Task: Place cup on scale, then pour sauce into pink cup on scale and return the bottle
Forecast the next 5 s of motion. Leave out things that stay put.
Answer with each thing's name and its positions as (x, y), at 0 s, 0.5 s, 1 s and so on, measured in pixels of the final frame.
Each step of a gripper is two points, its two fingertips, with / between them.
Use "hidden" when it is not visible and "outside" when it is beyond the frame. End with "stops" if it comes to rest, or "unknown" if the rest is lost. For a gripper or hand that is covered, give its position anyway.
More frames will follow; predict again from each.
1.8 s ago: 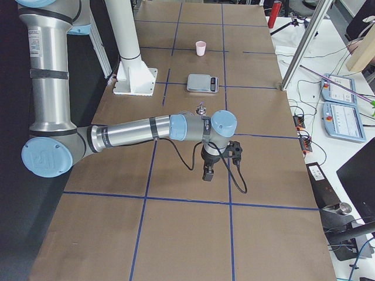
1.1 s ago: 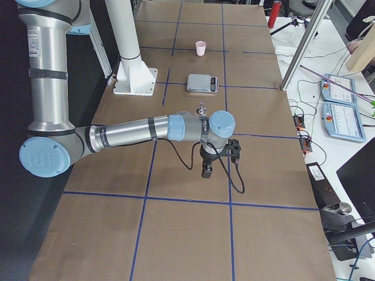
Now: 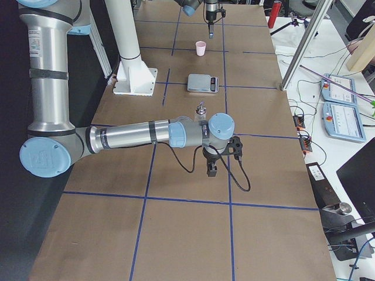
pink cup: (200, 49) (200, 49) (200, 49) (201, 48) (203, 48) (208, 48) (205, 59) (202, 66) (200, 73) stops
robot's left gripper: (209, 38)/(210, 41) (205, 41)/(205, 45) (201, 43)/(201, 47) (199, 46)/(199, 49) (200, 46)/(200, 47) (206, 47)/(206, 47) (201, 62)/(201, 62) (198, 70)/(198, 70) (198, 72)/(198, 72) (199, 73)/(199, 73) (199, 68)/(199, 72)
robot's right gripper: (207, 153)/(209, 172) (207, 154)/(209, 173) (206, 152)/(208, 171) (206, 153)/(207, 172) (206, 153)/(207, 172) (206, 152)/(207, 171) (206, 151)/(207, 170) (206, 150)/(207, 169) (207, 148)/(208, 167) stops

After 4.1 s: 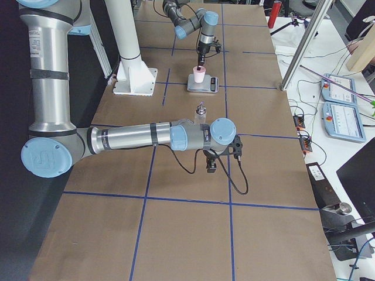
robot's left gripper: (198, 72)/(198, 72) (199, 72)/(199, 73) (199, 66)/(199, 70) (205, 55)/(206, 59) (209, 51)/(210, 54) (211, 48)/(213, 52) (216, 44)/(218, 47) (222, 36)/(222, 39) (226, 29)/(227, 34) stops
robot's right gripper: (207, 148)/(208, 167) (207, 148)/(208, 167) (207, 142)/(209, 161) (204, 119)/(207, 138) (200, 94)/(202, 110) (184, 91)/(185, 106) (182, 99)/(183, 112) (187, 107)/(185, 119) (190, 108)/(189, 120) (193, 110)/(192, 121) (195, 109)/(194, 120)

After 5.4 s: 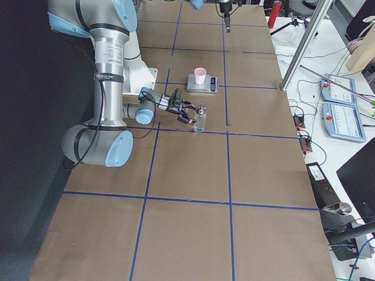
clear sauce bottle with metal spout: (200, 119) (200, 119) (200, 119) (200, 119) (200, 118) (202, 114) (203, 110) (204, 102) (205, 91) (205, 88) (205, 85)
robot's left gripper: (227, 29)/(227, 35) (227, 29)/(227, 35) (227, 29)/(227, 34) (227, 29)/(227, 34) (227, 29)/(227, 34) (227, 28)/(228, 33) (227, 27)/(227, 33) (227, 26)/(227, 32) (226, 24)/(227, 30) (226, 22)/(227, 27) (225, 21)/(226, 26)
robot's right gripper: (198, 111)/(196, 122) (200, 114)/(199, 125) (201, 114)/(199, 126) (201, 115)/(199, 126) (202, 115)/(200, 126) (203, 116)/(202, 125) (205, 113)/(205, 121) (207, 101)/(208, 109) (207, 90)/(208, 95) (208, 81)/(209, 83) (207, 80)/(210, 79)

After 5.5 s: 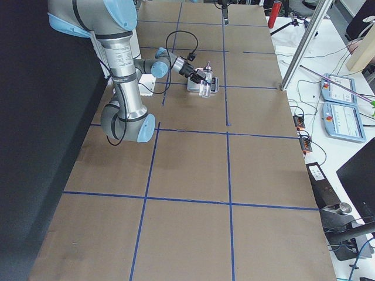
clear sauce bottle with metal spout: (206, 82) (205, 82) (204, 82) (204, 82) (205, 81) (205, 80) (205, 79) (203, 77) (201, 76) (201, 81) (203, 93)
robot's right gripper: (207, 86)/(210, 83) (206, 86)/(210, 81) (204, 86)/(208, 80) (205, 86)/(209, 79) (205, 86)/(210, 78) (206, 85)/(210, 76) (206, 83)/(211, 75) (202, 81)/(205, 78) (202, 75)/(202, 79) (205, 80)/(204, 88) (208, 94)/(207, 103)

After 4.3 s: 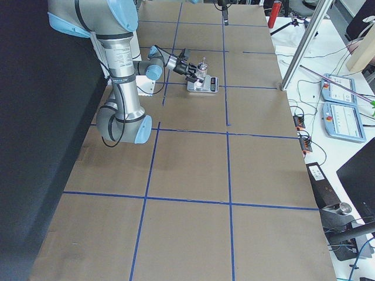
clear sauce bottle with metal spout: (200, 75) (202, 87) (203, 99) (204, 110) (204, 114) (203, 117) (204, 118) stops
robot's right gripper: (203, 76)/(203, 82) (207, 86)/(206, 95) (209, 101)/(207, 110) (208, 108)/(207, 116) (208, 113)/(206, 122) (208, 115)/(206, 124) (208, 116)/(206, 124) (206, 114)/(204, 126) (201, 113)/(199, 125) (188, 117)/(188, 130) (182, 132)/(182, 146)

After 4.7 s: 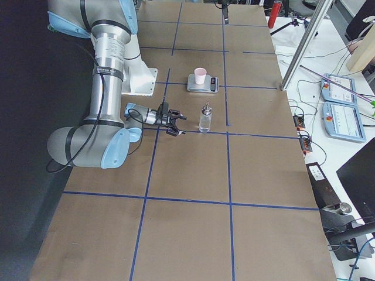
robot's left gripper: (225, 21)/(226, 26) (225, 21)/(225, 27) (225, 18)/(223, 25) (230, 3)/(226, 10) outside/(227, 1) outside/(215, 0) outside/(213, 1) outside/(213, 2) outside/(212, 3) stops
robot's right gripper: (185, 123)/(184, 136) (183, 134)/(182, 148) (192, 140)/(192, 154) (210, 143)/(212, 158) (220, 154)/(224, 170) (202, 166)/(206, 186) (198, 168)/(202, 189) (195, 171)/(198, 192) (196, 171)/(200, 191) (197, 169)/(201, 189) (199, 169)/(203, 189)

